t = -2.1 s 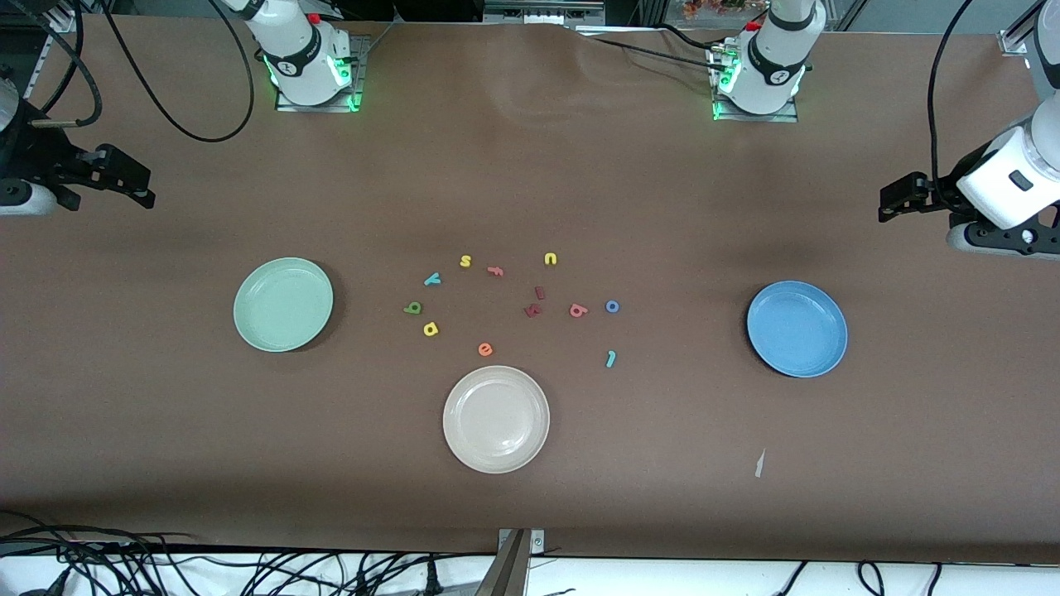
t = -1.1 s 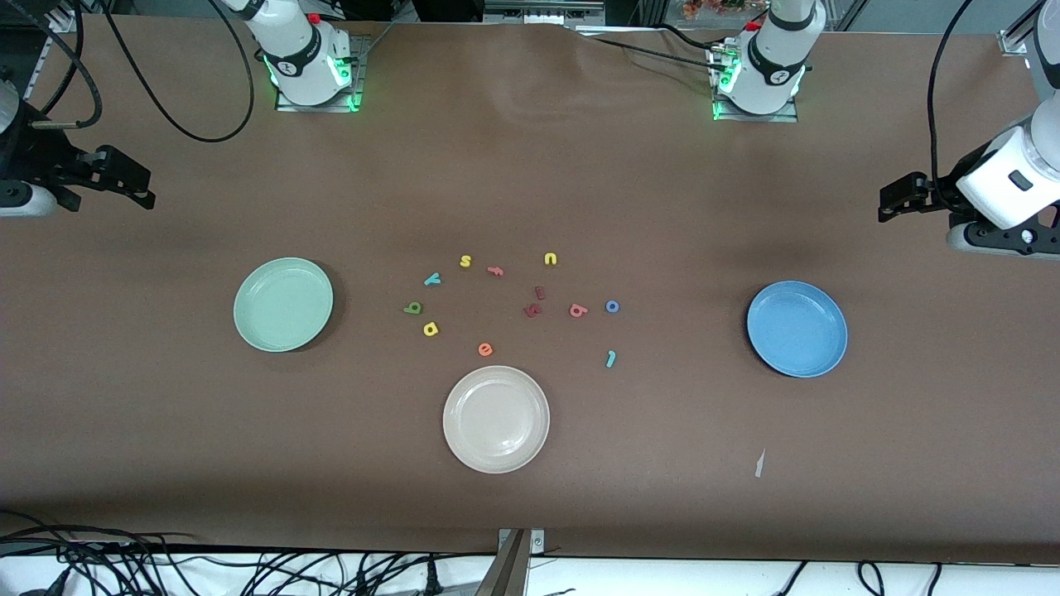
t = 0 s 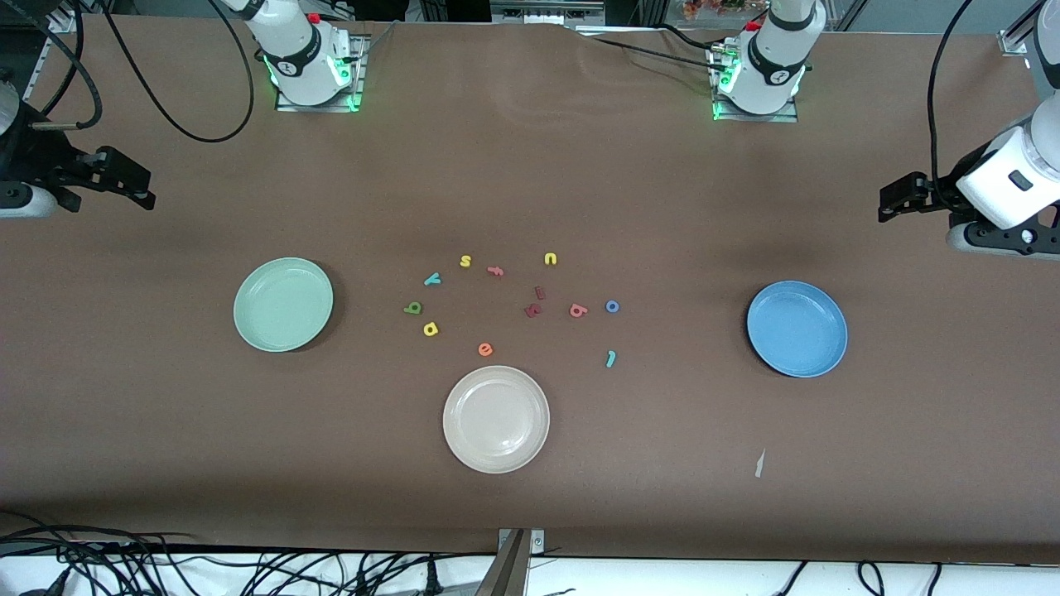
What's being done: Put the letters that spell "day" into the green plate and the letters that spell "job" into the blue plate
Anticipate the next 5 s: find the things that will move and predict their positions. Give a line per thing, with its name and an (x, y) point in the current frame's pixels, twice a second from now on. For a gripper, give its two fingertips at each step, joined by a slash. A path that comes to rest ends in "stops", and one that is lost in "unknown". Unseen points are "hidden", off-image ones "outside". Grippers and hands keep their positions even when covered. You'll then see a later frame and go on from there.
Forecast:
robot's left gripper: (882, 215)/(948, 220) (882, 215)/(948, 220) (882, 215)/(948, 220) (882, 215)/(948, 220) (881, 215)/(947, 221) (844, 243)/(903, 243) (742, 278)/(794, 284) (655, 309)/(703, 314) stops
robot's right gripper: (82, 206)/(150, 204) (83, 206)/(151, 205) (83, 207)/(151, 205) (83, 207)/(151, 205) (83, 207)/(151, 205) (87, 219)/(153, 217) (98, 253)/(163, 251) stops

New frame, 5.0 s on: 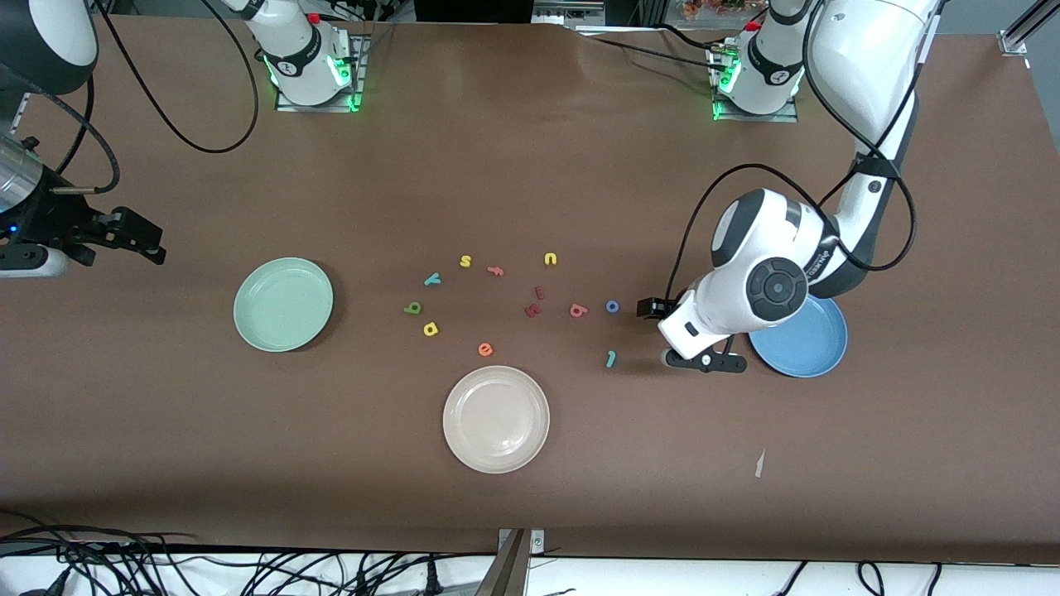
robot's left gripper: (647, 312)/(694, 317) (618, 309)/(664, 312) (596, 299)/(638, 301) (601, 299)/(635, 301) (599, 300)/(628, 301) (600, 302)/(624, 303) (601, 305)/(623, 305) (606, 308)/(620, 308) (620, 314)/(633, 314) (699, 316)/(714, 318) (780, 312)/(794, 316)
robot's right gripper: (96, 260)/(160, 258) (96, 260)/(161, 259) (112, 273)/(174, 272) (210, 323)/(264, 321) (324, 323)/(369, 336) (368, 313)/(406, 334) (392, 309)/(422, 332) (404, 308)/(420, 321) (401, 304)/(415, 316) (404, 306)/(414, 314) (335, 306)/(347, 315)

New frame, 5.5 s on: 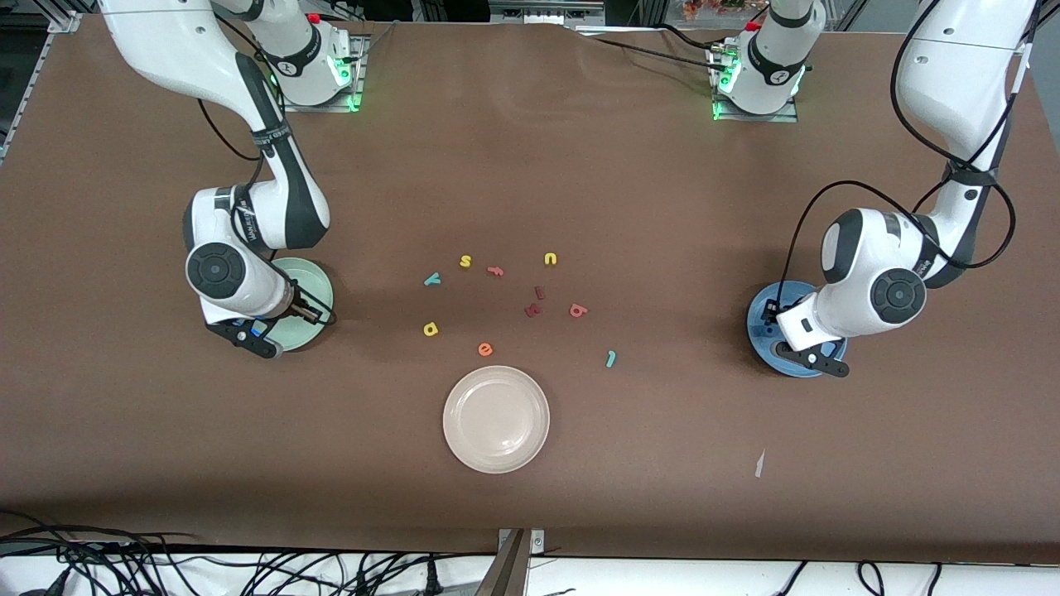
yellow letter a: (431, 329) (431, 329) (431, 329) hidden hidden hidden hidden hidden hidden hidden (272, 298)
teal letter j: (609, 358) (609, 358) (609, 358) hidden hidden hidden hidden hidden hidden (785, 321) hidden
robot's left gripper: (769, 318)/(793, 326) (707, 325)/(752, 336) (611, 333)/(655, 342) (600, 352)/(643, 359) (599, 357)/(634, 362) (612, 363)/(619, 363) (636, 366)/(641, 366) (734, 352)/(739, 353) (806, 322)/(811, 324) (791, 315)/(814, 323) (706, 307)/(752, 306)
robot's right gripper: (292, 305)/(305, 312) (285, 300)/(317, 317) (353, 311)/(396, 327) (401, 325)/(440, 339) (415, 328)/(443, 338) (423, 330)/(439, 335) (384, 331)/(399, 335) (262, 314)/(278, 316) (254, 301)/(283, 306) (293, 286)/(336, 302) (378, 281)/(410, 309)

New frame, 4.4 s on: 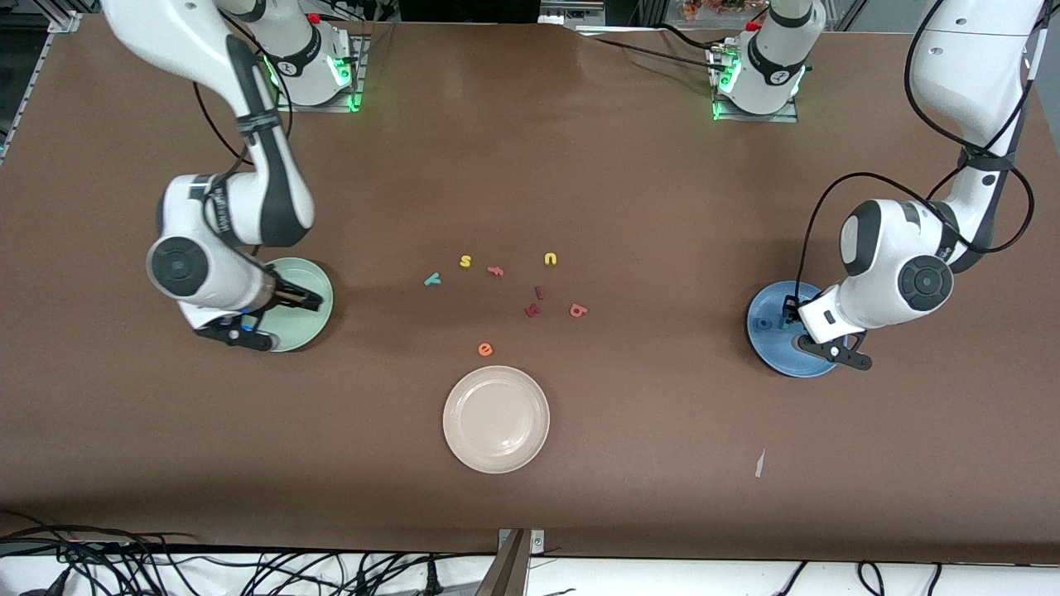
teal letter y: (432, 278) (432, 278) hidden hidden hidden hidden hidden hidden hidden (293, 293) (293, 293)
robot's left gripper: (791, 316)/(806, 321) (742, 312)/(787, 314) (627, 306)/(671, 299) (567, 304)/(609, 298) (565, 308)/(606, 302) (562, 310)/(597, 305) (564, 315)/(591, 311) (567, 316)/(587, 312) (568, 315)/(586, 312) (567, 314)/(583, 311) (575, 315)/(592, 313)
robot's right gripper: (261, 291)/(306, 303) (363, 281)/(399, 307) (418, 278)/(439, 302) (424, 278)/(440, 297) (428, 282)/(437, 292) (429, 283)/(432, 287) (338, 282)/(344, 285) (279, 289)/(285, 292) (268, 283)/(300, 298) (184, 302)/(236, 312) (165, 307)/(223, 313)

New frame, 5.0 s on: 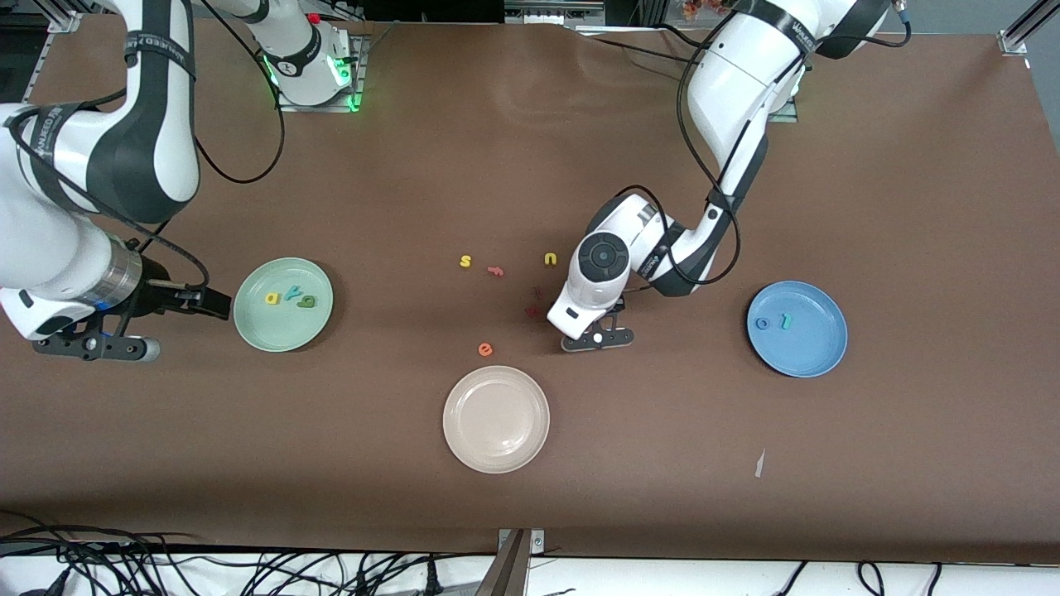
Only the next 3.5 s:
robot's left gripper: (576, 315)/(592, 314) (631, 319)/(649, 319) (753, 332)/(772, 336) (793, 329)/(815, 335) (828, 319)/(875, 333) (889, 271)/(949, 278) (908, 229)/(972, 223) (915, 205)/(984, 207)
robot's right gripper: (166, 307)/(224, 312) (160, 295)/(217, 294) (147, 272)/(207, 269) (59, 228)/(123, 229) (89, 203)/(156, 199) (80, 203)/(146, 201) stops

